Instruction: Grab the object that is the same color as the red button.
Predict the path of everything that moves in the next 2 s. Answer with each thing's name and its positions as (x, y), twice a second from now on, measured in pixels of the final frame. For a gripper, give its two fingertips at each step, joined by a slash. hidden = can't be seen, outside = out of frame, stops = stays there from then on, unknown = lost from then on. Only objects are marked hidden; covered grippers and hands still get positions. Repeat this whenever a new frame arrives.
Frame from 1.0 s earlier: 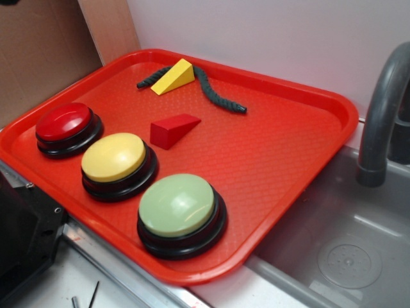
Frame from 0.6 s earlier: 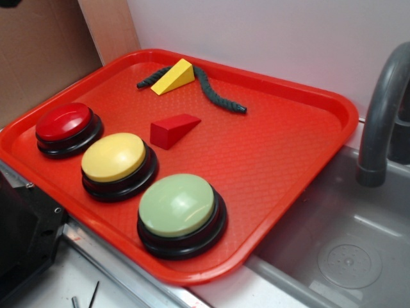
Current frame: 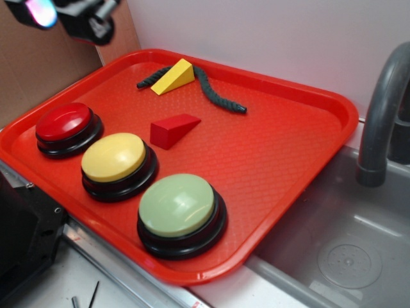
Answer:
robot's right gripper: (50, 25)/(95, 35) (122, 70)/(167, 82) (149, 111)/(189, 123) (169, 129)/(205, 141) (175, 131)/(203, 140)

